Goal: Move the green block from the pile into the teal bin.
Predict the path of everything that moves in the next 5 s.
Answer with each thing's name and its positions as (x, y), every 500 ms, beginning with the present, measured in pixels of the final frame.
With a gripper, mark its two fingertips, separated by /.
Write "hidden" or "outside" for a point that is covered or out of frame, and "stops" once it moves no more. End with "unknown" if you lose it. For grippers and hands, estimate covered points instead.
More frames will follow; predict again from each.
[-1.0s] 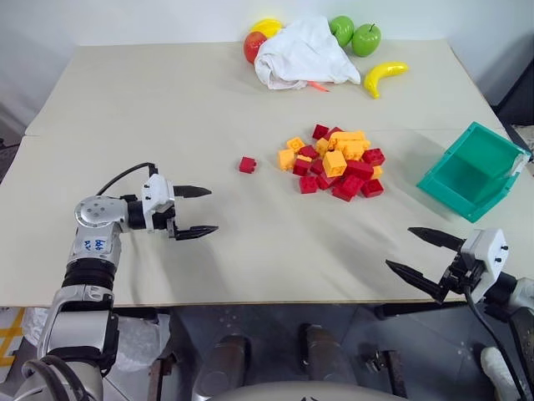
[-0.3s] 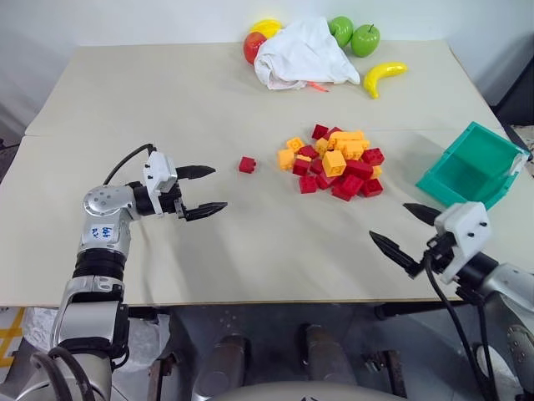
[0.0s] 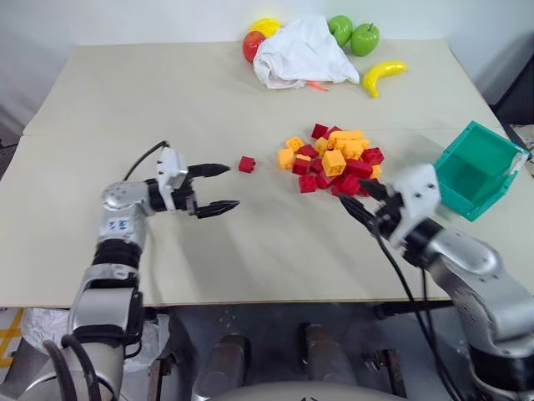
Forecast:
green block: hidden hidden (338, 157) (339, 155) (346, 156) (347, 156) (344, 155) (341, 156) (338, 151) (357, 128) (456, 140)
yellow block: (335, 163) hidden hidden (341, 172) (348, 174) (349, 174) (347, 172) (345, 172) (345, 174) (354, 172) (360, 172)
long yellow block: (350, 148) hidden hidden hidden (376, 160) (377, 159) (374, 158) (371, 159) (368, 159) (368, 155) (375, 155)
red block: (343, 190) hidden (335, 187) (334, 195) (337, 209) (338, 210) (336, 209) (335, 209) (332, 207) (332, 206) (337, 206)
red block: (370, 188) (369, 185) (370, 195) (374, 196) (380, 199) (381, 199) (379, 197) (377, 197) (373, 195) (374, 195) (380, 195)
red block: (372, 156) (369, 153) hidden hidden (395, 146) (396, 146) (393, 145) hidden hidden (387, 142) (395, 141)
long red block: (358, 170) (355, 167) hidden (361, 180) (368, 181) (369, 181) (367, 180) (365, 179) (362, 178) (367, 176) (374, 176)
left gripper: (230, 168)/(239, 202) (249, 168)/(254, 204) (251, 165)/(257, 202) (253, 165)/(259, 201) (251, 166)/(257, 203) (251, 167)/(257, 203) (255, 166)/(262, 202) (254, 168)/(262, 206) (253, 171)/(261, 209) (267, 172)/(275, 209) (318, 168)/(327, 206)
right gripper: (359, 181)/(338, 195) (310, 160)/(306, 164) (335, 148)/(332, 152) (357, 135)/(353, 139) (434, 177)/(424, 185) (467, 177)/(427, 202) (389, 139)/(361, 161) (353, 134)/(332, 153) (339, 141)/(320, 160) (363, 120)/(346, 135) (459, 131)/(442, 147)

